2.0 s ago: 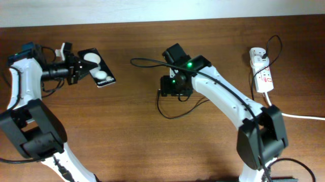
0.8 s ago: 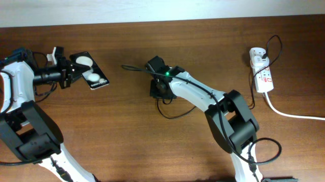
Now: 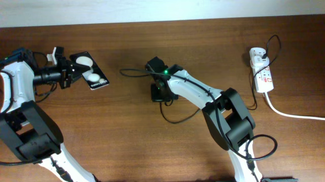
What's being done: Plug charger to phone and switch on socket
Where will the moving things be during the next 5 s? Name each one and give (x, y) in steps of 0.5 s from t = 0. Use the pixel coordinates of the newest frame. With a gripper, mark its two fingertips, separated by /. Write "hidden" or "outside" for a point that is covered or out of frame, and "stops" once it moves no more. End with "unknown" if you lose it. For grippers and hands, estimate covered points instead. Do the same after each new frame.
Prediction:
black Galaxy phone: (90, 71) (97, 72) (115, 73) (115, 73) (115, 74) (115, 74) (115, 74) (120, 74) (128, 69) (130, 61) (133, 60)
black charging cable: (237, 101) (246, 101) (245, 103) (243, 104) (241, 105) (241, 105) (241, 105) (242, 104) (237, 103) (227, 100) (222, 98)
robot's left gripper: (90, 69)/(90, 69) (97, 70)/(97, 70) (115, 71)/(115, 70) (115, 72)/(116, 72) (115, 72)/(115, 72) (115, 72)/(115, 72) (115, 72)/(115, 72) (116, 74)/(116, 74) (130, 67)/(130, 67) (130, 58)/(130, 57) (130, 57)/(130, 57)
robot's right gripper: (162, 99)/(162, 99) (181, 105)/(181, 105) (174, 102)/(175, 102) (174, 119)/(174, 119) (173, 119)/(173, 119) (171, 119)/(174, 119) (176, 118)/(176, 118) (182, 106)/(182, 106) (170, 116)/(170, 116) (160, 113)/(160, 113) (151, 106)/(151, 106)

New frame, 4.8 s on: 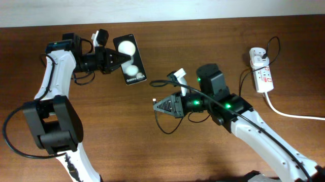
black Galaxy phone: (130, 59) (137, 61) (140, 62) (140, 62) (141, 63) (141, 63) (142, 64) (146, 66) (148, 66) stops
robot's left gripper: (130, 57)/(130, 57) (137, 59)/(137, 59) (140, 60)/(140, 60) (140, 60)/(140, 60) (141, 60)/(141, 60) (142, 61)/(142, 61) (142, 62)/(142, 62) (146, 63)/(146, 63) (148, 64)/(148, 64) stops
robot's right gripper: (155, 107)/(155, 107) (149, 106)/(149, 106) (149, 104)/(149, 104) (155, 100)/(155, 100) (154, 100)/(154, 100) (152, 103)/(152, 103) stops

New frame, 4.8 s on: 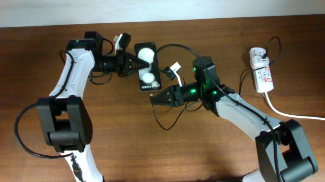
robot's right gripper: (152, 102)/(152, 102) (152, 101)/(152, 101) (152, 99)/(152, 99) (152, 99)/(152, 99) (153, 97)/(153, 97) stops

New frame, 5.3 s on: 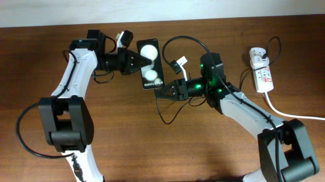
black Galaxy phone: (150, 64) (150, 64) (149, 63) (149, 63) (149, 63) (149, 63) (150, 63) (150, 63) (151, 66) (151, 69) (148, 75)
robot's left gripper: (151, 62)/(151, 61) (150, 61)/(150, 61) (149, 61)/(149, 61) (149, 60)/(149, 60) (150, 61)/(150, 61) (150, 61)/(150, 61) (150, 61)/(150, 61) (151, 61)/(151, 61) (152, 61)/(152, 61) (153, 63)/(154, 63) (149, 73)/(149, 73)
robot's right gripper: (157, 94)/(157, 94) (156, 95)/(156, 95) (156, 96)/(156, 96) (153, 98)/(153, 98) (153, 96)/(153, 96) (153, 96)/(153, 96) (154, 95)/(154, 95) (155, 94)/(155, 94) (157, 93)/(157, 93) (160, 92)/(160, 92) (162, 96)/(165, 97)

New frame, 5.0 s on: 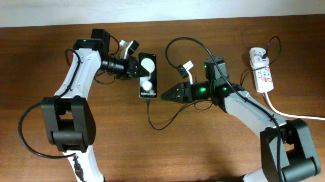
black Galaxy phone: (148, 75) (146, 82) (143, 89) (140, 91) stops
robot's left gripper: (149, 73)/(149, 73) (146, 81)/(146, 81) (143, 88)/(144, 88) (137, 91)/(142, 89) (127, 92)/(134, 89) (113, 74)/(121, 73) (88, 56)/(116, 52) stops
robot's right gripper: (162, 96)/(165, 97) (163, 101)/(172, 103) (163, 102)/(172, 103) (163, 102)/(173, 104) (163, 102)/(173, 104) (164, 103)/(175, 106) (175, 103)/(192, 104) (205, 91)/(230, 90) (267, 85)/(270, 86) (284, 67)/(284, 67) (287, 62)/(287, 62)

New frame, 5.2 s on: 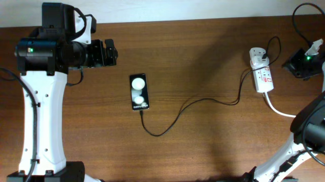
robot's right gripper: (283, 65)/(283, 65) (273, 66)/(273, 66) (269, 65)/(269, 65) (268, 65)/(268, 65) (267, 66)/(267, 66) (266, 67)/(266, 67) (265, 67)/(265, 67) (263, 69)/(263, 69) (266, 75)/(266, 75) (272, 47)/(272, 47) (240, 66)/(241, 66)

